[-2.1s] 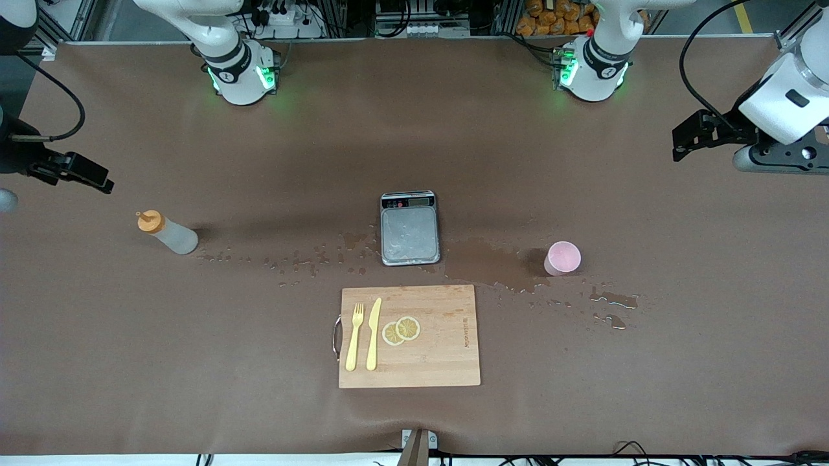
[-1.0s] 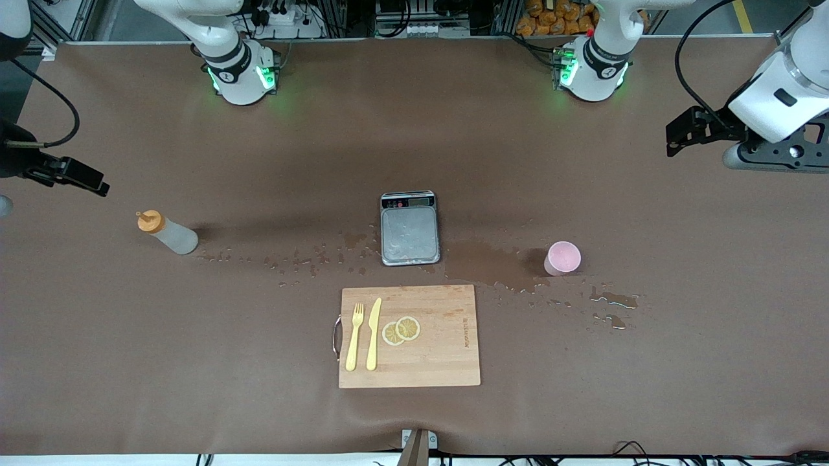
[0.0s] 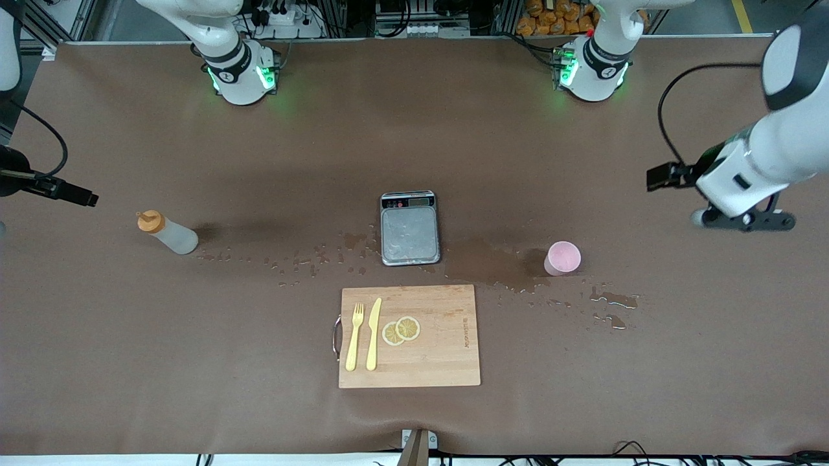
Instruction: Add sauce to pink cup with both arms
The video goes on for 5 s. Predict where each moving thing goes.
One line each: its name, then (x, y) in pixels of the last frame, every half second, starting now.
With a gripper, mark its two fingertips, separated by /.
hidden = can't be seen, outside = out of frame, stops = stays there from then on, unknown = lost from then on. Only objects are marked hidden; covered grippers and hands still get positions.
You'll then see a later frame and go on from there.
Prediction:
pink cup: (562, 258) (562, 258) (562, 258) (562, 258) (562, 258) (562, 257) (560, 254) (559, 254) (555, 256) (528, 246) (476, 231)
robot's left gripper: (649, 189)/(697, 191) (612, 225)/(654, 228) (590, 245)/(628, 247) (575, 254)/(611, 256) (565, 253)/(599, 255) (562, 253)/(596, 255) (561, 252)/(575, 252) (567, 253)/(569, 253) (565, 258)/(567, 258) (541, 245)/(543, 245) (481, 219)/(483, 219)
robot's right gripper: (48, 186)/(93, 200) (36, 176)/(72, 200) (47, 181)/(67, 208) (70, 187)/(73, 217) (91, 194)/(89, 226) (112, 203)/(109, 237) (128, 216)/(123, 250) (141, 218)/(137, 252) (152, 219)/(149, 251) (160, 219)/(158, 251) (170, 219)/(169, 250)

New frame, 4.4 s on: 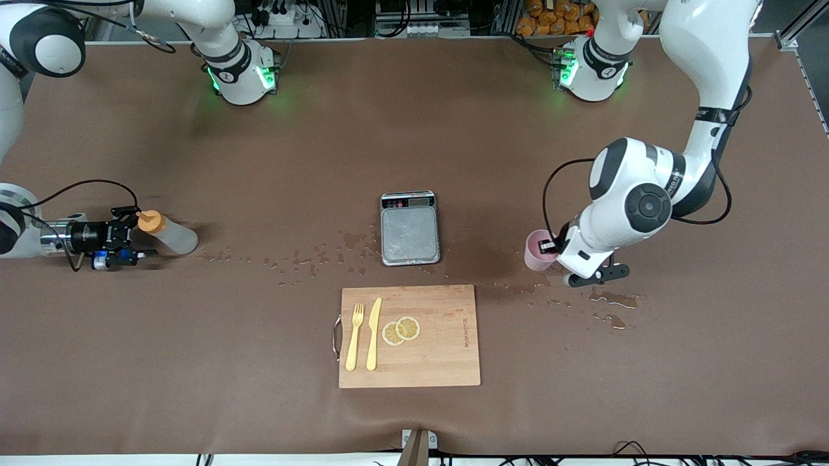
pink cup: (541, 250) (489, 235) (437, 220) (410, 222) (404, 225) stops
sauce bottle with orange cap: (170, 233) (170, 233) (170, 233) (169, 233) (164, 238) (168, 242) (183, 242) (211, 240) (253, 238) (293, 234) (320, 224)
robot's left gripper: (551, 250)/(552, 249) (496, 224)/(497, 224) (447, 217)/(449, 217) (418, 222)/(420, 221) (415, 222)/(417, 221) (407, 223)/(420, 217) (394, 230)/(427, 215) (418, 239)/(452, 221) (497, 247)/(533, 226) (560, 238)/(601, 221) (655, 203)/(702, 196)
robot's right gripper: (158, 219)/(156, 251) (167, 219)/(166, 251) (177, 221)/(177, 245) (179, 226)/(179, 240) (173, 230)/(175, 245) (173, 233)/(177, 249) (188, 230)/(194, 247) (214, 227)/(220, 245) (252, 226)/(256, 244) (290, 219)/(291, 236) (311, 209)/(310, 226)

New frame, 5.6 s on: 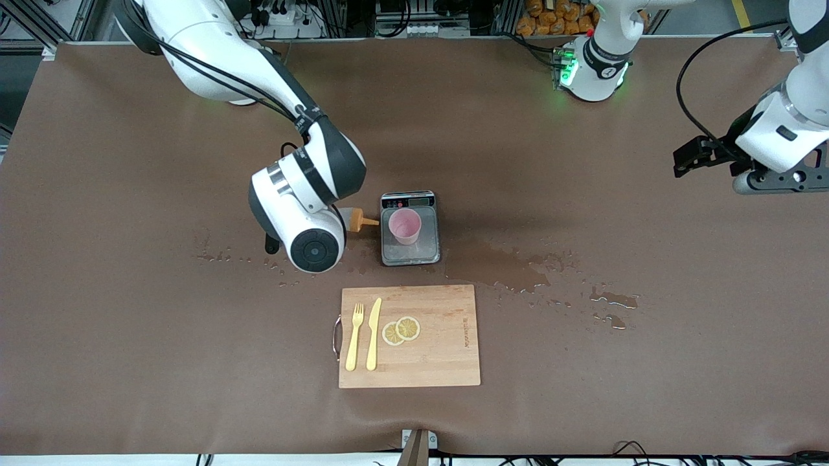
sauce bottle with orange cap: (332, 217) (328, 215) (326, 213) (326, 212) (330, 217) (342, 220) (354, 220) (319, 224) (283, 228) (225, 230) (179, 225)
robot's left gripper: (678, 173)/(729, 171) (700, 154)/(756, 160) (705, 150)/(762, 151) (697, 153)/(753, 154) (693, 157)/(748, 158) stops
robot's right gripper: (322, 203)/(320, 220) (318, 202)/(317, 218) (317, 201)/(315, 217) (315, 200)/(314, 216) (318, 207)/(316, 223) (327, 211)/(324, 227) (328, 204)/(327, 221) (324, 208)/(322, 224) (288, 215)/(290, 233) (229, 216)/(235, 235) (185, 213)/(193, 230)

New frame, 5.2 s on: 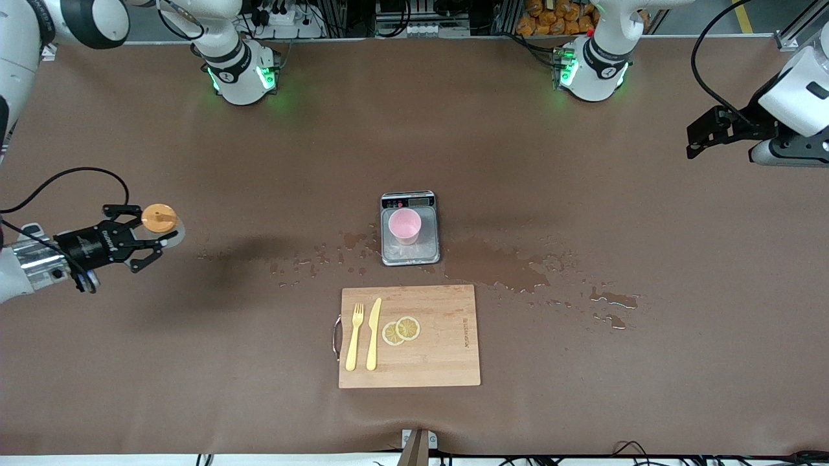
robot's right gripper: (170, 215)/(178, 231) (154, 219)/(161, 234) (164, 220)/(169, 233) (179, 216)/(184, 228) (179, 215)/(185, 233) (163, 216)/(175, 244) (154, 215)/(172, 247) (152, 215)/(174, 247) (161, 216)/(188, 247) (137, 212)/(167, 241) (79, 190)/(112, 211)

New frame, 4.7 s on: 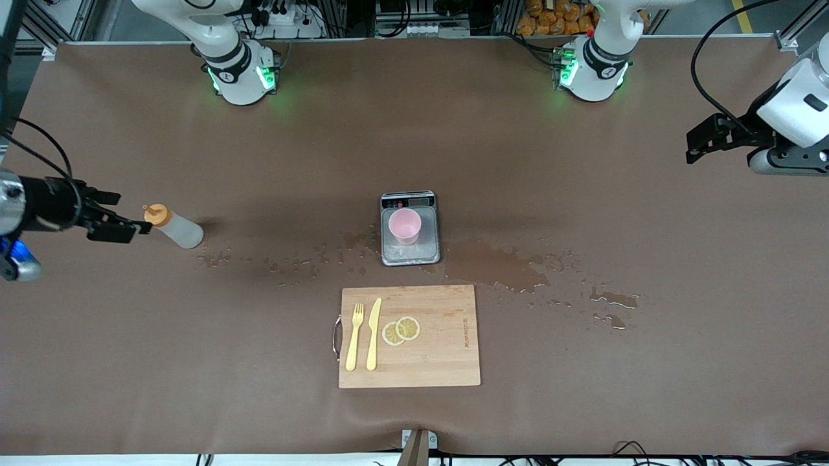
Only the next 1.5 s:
robot's right gripper: (121, 201)/(151, 227) (46, 182)/(88, 202) (38, 184)/(85, 203) (38, 184)/(84, 203)

